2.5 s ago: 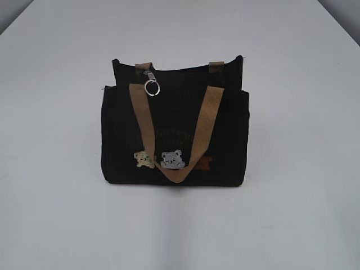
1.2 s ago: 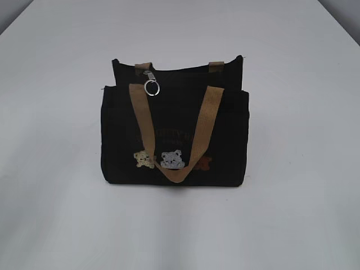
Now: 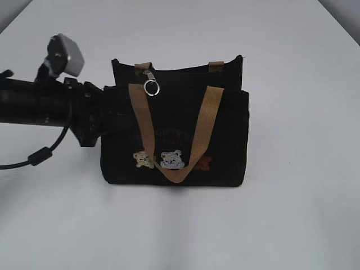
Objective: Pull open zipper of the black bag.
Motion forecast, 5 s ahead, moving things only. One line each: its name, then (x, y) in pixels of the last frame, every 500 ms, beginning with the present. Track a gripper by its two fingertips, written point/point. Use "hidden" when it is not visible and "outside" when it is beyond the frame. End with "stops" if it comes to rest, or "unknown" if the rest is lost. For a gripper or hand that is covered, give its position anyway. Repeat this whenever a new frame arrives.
metal zipper pull with ring: (151, 84) (152, 84) (153, 85) (154, 85) (152, 81) (151, 80) (152, 82) (152, 80) (149, 76) (162, 78) (174, 80)
robot's left gripper: (128, 101)/(134, 118) (140, 109)/(141, 112) (140, 109)/(142, 112) (140, 109)/(142, 112) (138, 109)/(139, 112) (139, 109)/(140, 112) (139, 109)/(140, 112) (139, 109)/(140, 112) (137, 109)/(138, 112) (143, 108)/(144, 111) (142, 109)/(143, 112)
robot's right gripper: outside (257, 77)/(269, 68) (163, 69)/(177, 73) (151, 74)/(165, 80) (140, 79)/(151, 82) (153, 78)/(153, 78) (165, 80)/(167, 81) (150, 78)/(168, 85) (146, 80)/(147, 80) (202, 67)/(202, 67) (254, 71)/(254, 71)

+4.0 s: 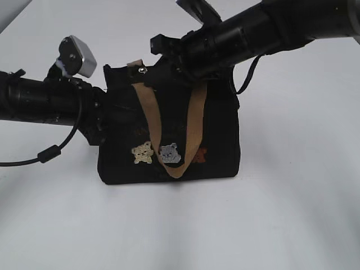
black tote bag: (169, 122) (172, 122) (174, 123) (177, 123) (175, 123) (174, 123) (174, 122) (174, 122) (174, 122) (173, 120) (173, 119)
metal zipper pull with ring: (149, 76) (162, 78) (174, 80) (187, 82) (185, 83) (182, 84) (192, 80) (193, 81) (192, 83) (188, 80) (189, 79)
robot's right gripper: (146, 80)/(147, 80) (202, 67)/(202, 67) (254, 71)/(254, 71) (170, 65)/(192, 74) (169, 85)/(191, 95) (181, 89)/(181, 89) (197, 80)/(197, 80) (232, 62)/(232, 62) (180, 70)/(203, 76) (176, 82)/(199, 90) (192, 85)/(192, 85)

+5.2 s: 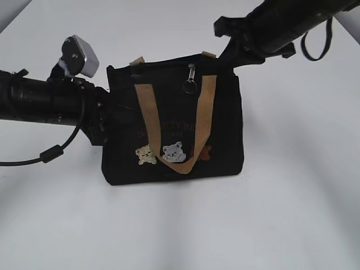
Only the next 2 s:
robot's left gripper: (140, 109)/(141, 112) (121, 110)/(132, 116) (41, 87)/(54, 89) outside outside
robot's right gripper: (221, 66)/(221, 66) (250, 73)/(264, 75) outside outside outside

